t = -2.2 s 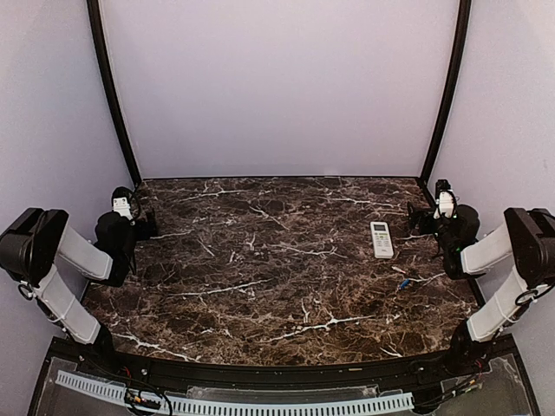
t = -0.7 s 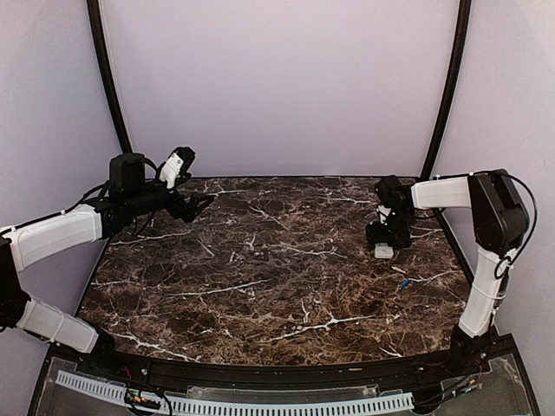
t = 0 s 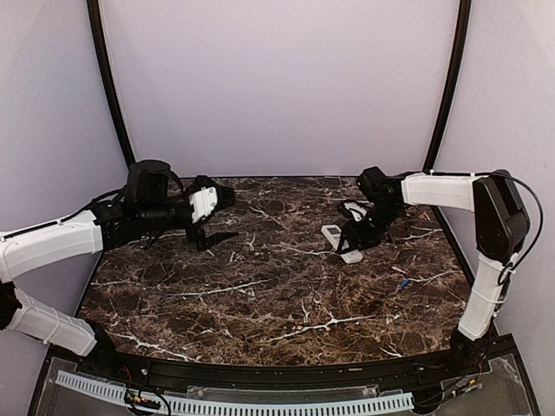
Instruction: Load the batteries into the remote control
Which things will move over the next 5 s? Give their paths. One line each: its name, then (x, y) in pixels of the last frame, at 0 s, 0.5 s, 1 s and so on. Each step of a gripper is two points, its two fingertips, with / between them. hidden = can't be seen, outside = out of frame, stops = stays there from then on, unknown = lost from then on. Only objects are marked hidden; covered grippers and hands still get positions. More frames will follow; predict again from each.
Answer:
white remote control: (342, 244) (300, 264) (282, 279) (281, 266) (283, 255) (285, 254) (284, 249) (277, 234) (272, 223) stops
white battery cover: hidden hidden hidden hidden hidden hidden (304, 238) (298, 223) (292, 213) stops
robot's left gripper: (229, 192)/(238, 235) (263, 246)/(253, 287) (263, 259)/(258, 276) (260, 272)/(258, 279) (266, 256)/(266, 264) (271, 260)/(271, 267) (269, 261)/(269, 268) (256, 213)/(268, 259) (258, 213)/(268, 243) (259, 217)/(268, 243) (259, 219)/(267, 245)
robot's right gripper: (340, 252)/(353, 250) (289, 284)/(297, 280) (282, 286)/(289, 282) (282, 283)/(288, 279) (311, 253)/(310, 228) (301, 262)/(301, 246) (295, 261)/(295, 254) (285, 232)/(286, 229) (277, 230)/(279, 230) (280, 222)/(286, 222) (280, 220)/(288, 218)

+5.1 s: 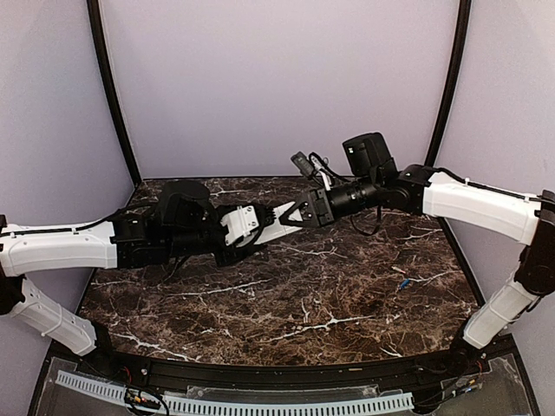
white remote control: (271, 225) (271, 230) (271, 234) stops
white battery cover: (290, 216) (291, 222) (290, 226) (290, 228) stops
robot's left gripper: (258, 221)/(266, 246) (255, 225)/(263, 251) (257, 230)/(264, 255) stops
robot's right gripper: (282, 220)/(287, 219) (287, 223)/(294, 220) (294, 219)/(298, 217) (295, 218)/(301, 216) (296, 224)/(299, 223) (297, 227)/(299, 226) (285, 233)/(293, 233) (291, 232)/(295, 232) (297, 230)/(304, 228) (298, 229)/(302, 229) (296, 230)/(299, 230)

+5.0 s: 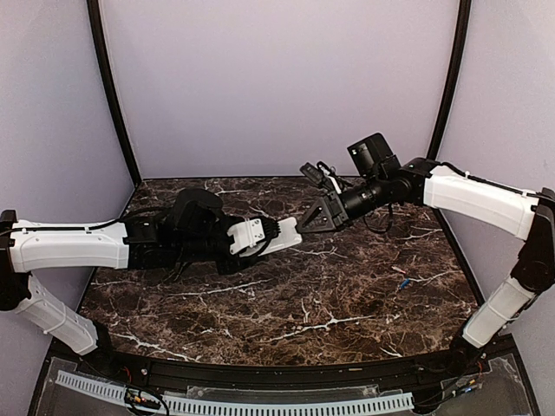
white remote control: (271, 237) (271, 237) (272, 237) (272, 237) (264, 239) (260, 239) (258, 239) (258, 239) (257, 238) (257, 239) (256, 248)
white battery cover: (290, 231) (290, 231) (292, 230) (298, 225) (338, 206) (345, 246) (341, 274) (337, 279) (335, 275) stops
robot's left gripper: (258, 234)/(264, 259) (258, 234)/(264, 259) (257, 235)/(263, 259) (257, 232)/(264, 256) (249, 235)/(256, 259) (244, 238)/(251, 260) (243, 236)/(251, 260) (242, 237)/(250, 260) (241, 235)/(249, 258) (242, 236)/(249, 259) (242, 245)/(248, 268)
robot's right gripper: (297, 230)/(299, 230) (288, 235)/(290, 235) (289, 234)/(290, 234) (298, 227)/(299, 227) (331, 204)/(333, 204) (348, 251)/(350, 250) (333, 275)/(337, 272) (326, 281)/(333, 275) (337, 286)/(337, 286) (346, 272)/(346, 272) (374, 253)/(388, 245)

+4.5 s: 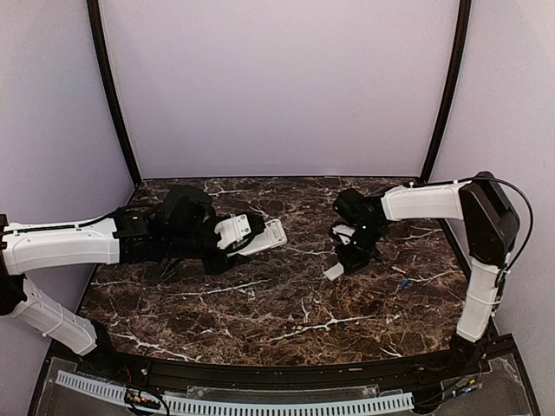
white remote control: (257, 239) (256, 248) (254, 255) (253, 260) (253, 260) (253, 260) (253, 256) (254, 249) (249, 259) (258, 293) (282, 302)
copper and white battery: (399, 270) (399, 270) hidden hidden hidden hidden (354, 209) (332, 203) (335, 211) (336, 239) (338, 265)
robot's left gripper: (242, 236)/(249, 259) (242, 245)/(248, 268) (241, 256)/(245, 279) (241, 258)/(245, 281) (241, 258)/(245, 281) (241, 258)/(245, 281) (240, 256)/(244, 279) (238, 249)/(248, 269) (233, 262)/(246, 279) (236, 287)/(249, 303) (273, 304)/(281, 322)
robot's right gripper: (346, 272)/(346, 272) (374, 253)/(388, 245) (399, 276)/(407, 262) (396, 273)/(402, 261) (396, 272)/(398, 269) (393, 265)/(394, 264) (348, 211)/(348, 209) (331, 206)/(331, 204) (334, 206)/(334, 206) (337, 233)/(338, 233) (337, 264)/(339, 264)

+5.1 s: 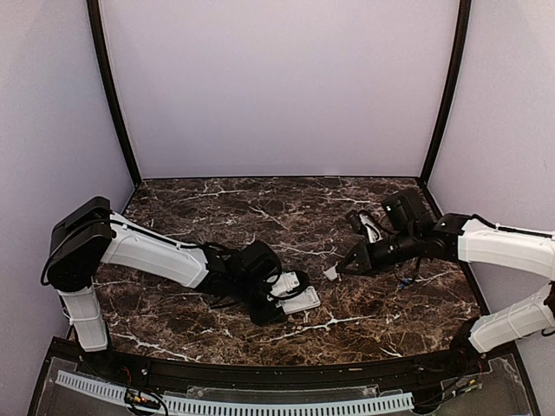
copper and white battery: (338, 272) (336, 282) (352, 303) (351, 307) (350, 308) (349, 308) (346, 309) (343, 309) hidden hidden hidden
robot's left gripper: (278, 303)/(285, 322) (281, 298)/(290, 327) (275, 293)/(286, 324) (268, 277)/(282, 309) (267, 276)/(281, 308) (264, 273)/(279, 305) (262, 272)/(277, 304) (250, 261)/(271, 289) (239, 265)/(264, 287) (243, 271)/(266, 294) (245, 275)/(267, 299)
robot's right gripper: (337, 269)/(338, 269) (335, 279)/(336, 279) (353, 304)/(354, 304) (348, 307)/(355, 308) (358, 307)/(362, 307) (359, 315)/(359, 315) (349, 318)/(349, 318) (317, 247)/(322, 238) (342, 306)/(327, 294) (351, 313)/(335, 307) (348, 312)/(343, 310)

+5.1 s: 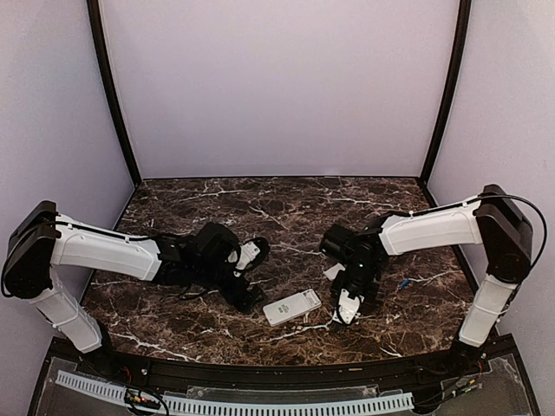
robot's left gripper: (245, 275)/(266, 300) (234, 267)/(257, 291) (240, 287)/(258, 318) (249, 287)/(266, 319) (252, 286)/(269, 319) (260, 304)/(273, 337) (274, 303)/(287, 331) (273, 301)/(284, 321) stops
robot's right gripper: (346, 311)/(345, 310) (337, 305)/(336, 304) (318, 273)/(318, 272) (350, 303)/(351, 302) (350, 314)/(357, 312) (349, 318)/(356, 316) (353, 319)/(355, 319) (352, 319)/(354, 319) (331, 299)/(333, 298) (320, 302)/(321, 302) (317, 303)/(319, 303)

